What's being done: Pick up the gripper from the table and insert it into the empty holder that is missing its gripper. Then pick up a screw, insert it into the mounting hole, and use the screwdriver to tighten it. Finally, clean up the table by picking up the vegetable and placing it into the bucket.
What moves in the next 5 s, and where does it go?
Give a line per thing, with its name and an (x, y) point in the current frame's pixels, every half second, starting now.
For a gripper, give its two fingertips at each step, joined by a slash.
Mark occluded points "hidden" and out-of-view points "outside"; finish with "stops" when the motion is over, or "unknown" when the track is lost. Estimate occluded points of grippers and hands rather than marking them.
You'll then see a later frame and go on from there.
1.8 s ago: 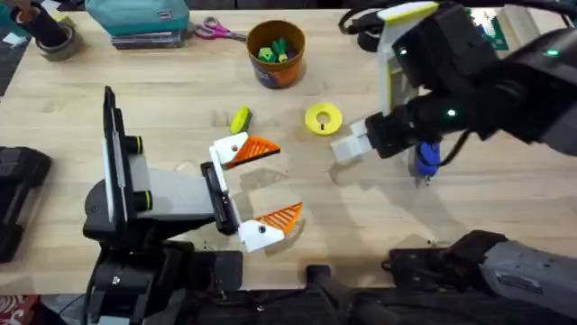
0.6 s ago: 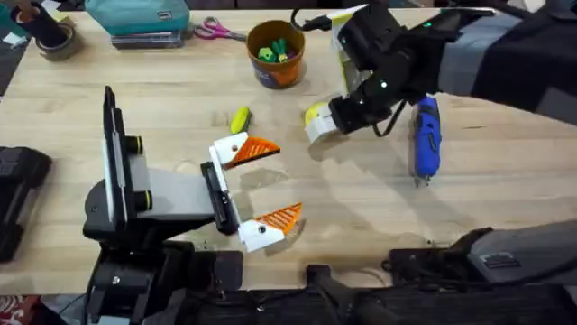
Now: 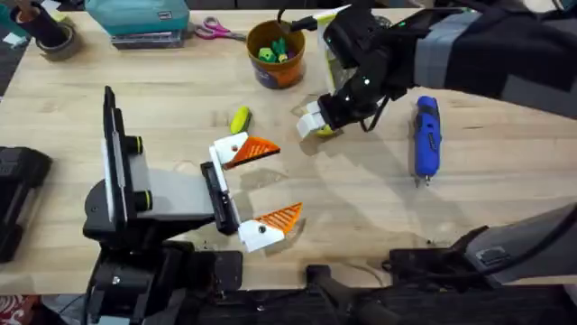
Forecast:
small black screw: (322, 126) hidden hidden hidden hidden hidden hidden hidden hidden (325, 77) (319, 51)
right gripper: (315, 131)/(334, 115) (314, 132)/(333, 116) (316, 132)/(331, 117) (317, 132)/(331, 119) (317, 133)/(330, 120) (317, 132)/(329, 121) (319, 129)/(326, 123) (321, 126)/(325, 124) (321, 113)/(325, 110) (324, 73)/(328, 71) (317, 47)/(321, 45)

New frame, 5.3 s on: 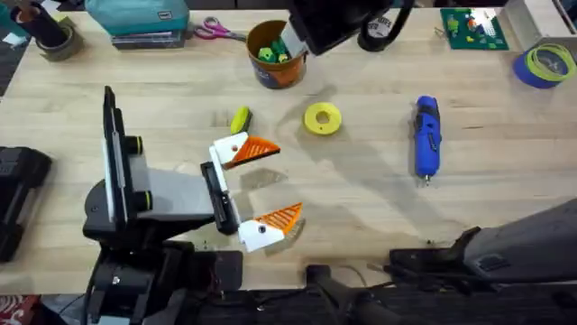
right gripper: (302, 52)/(307, 50) (278, 73)/(283, 71) (266, 92)/(271, 89) (268, 102)/(272, 100) (266, 106)/(270, 104) (258, 115)/(262, 113) (251, 125)/(256, 124) (241, 134)/(246, 133) (239, 139)/(243, 138) stops

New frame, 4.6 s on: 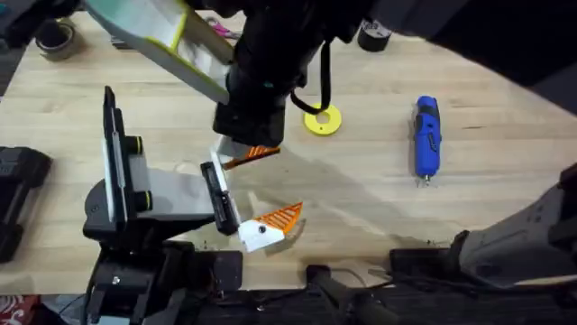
right gripper: (236, 141)/(241, 140) (235, 142)/(240, 141) (234, 142)/(238, 141) (234, 143)/(238, 142) (234, 145)/(238, 144) (234, 146)/(238, 144) (230, 163)/(242, 127) (229, 168)/(244, 122) (240, 160)/(255, 106) (273, 139)/(286, 79) (302, 151)/(308, 91)

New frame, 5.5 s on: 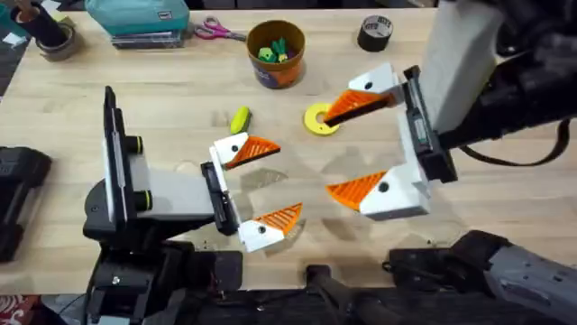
small black screw: (234, 148) (234, 148) (235, 150) (241, 168) (243, 175) stops
left gripper: (280, 150)/(302, 203) (280, 150)/(302, 203) (281, 151)/(301, 200) (288, 166)/(294, 181) (291, 172)/(291, 174) stops
right gripper: (326, 188)/(323, 123) (325, 185)/(320, 122) (325, 185)/(320, 122) (336, 141)/(361, 98) (361, 119)/(402, 95) (395, 112)/(443, 107) (412, 115)/(463, 121) (407, 125)/(454, 131) (408, 127)/(449, 130) (410, 128)/(444, 129) (412, 129)/(441, 129)

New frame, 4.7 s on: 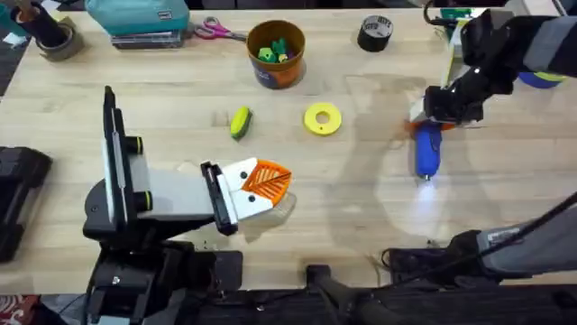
blue electric screwdriver: (427, 138) (427, 139) (446, 58) (401, 30) (340, 17) (279, 3) (255, 20) (244, 35) (225, 49) (205, 64) (198, 73)
right gripper: (410, 129)/(443, 129) (414, 128)/(440, 129) (436, 34)/(464, 38) outside outside outside outside (219, 2)/(236, 0) (181, 11)/(204, 0) (153, 32)/(179, 2) (162, 67)/(183, 17)

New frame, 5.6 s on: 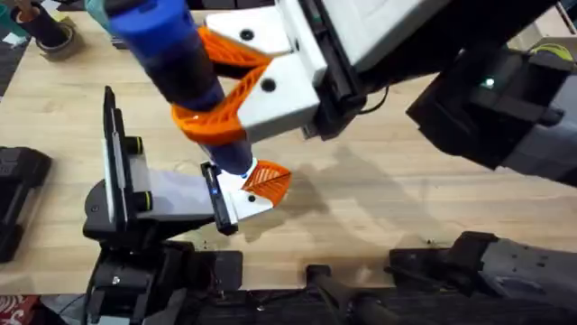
blue electric screwdriver: (190, 84) (197, 97) (199, 101) (196, 100) (196, 100) (197, 101) (198, 101) (200, 101) (205, 101) stops
right gripper: (172, 109)/(188, 35) (185, 125)/(198, 53) (188, 125)/(202, 57) (185, 122)/(198, 57) (184, 121)/(197, 57) (185, 121)/(198, 58) (186, 120)/(199, 58) (187, 120)/(201, 58) (193, 121)/(206, 59) (196, 123)/(209, 60) (195, 126)/(208, 63)

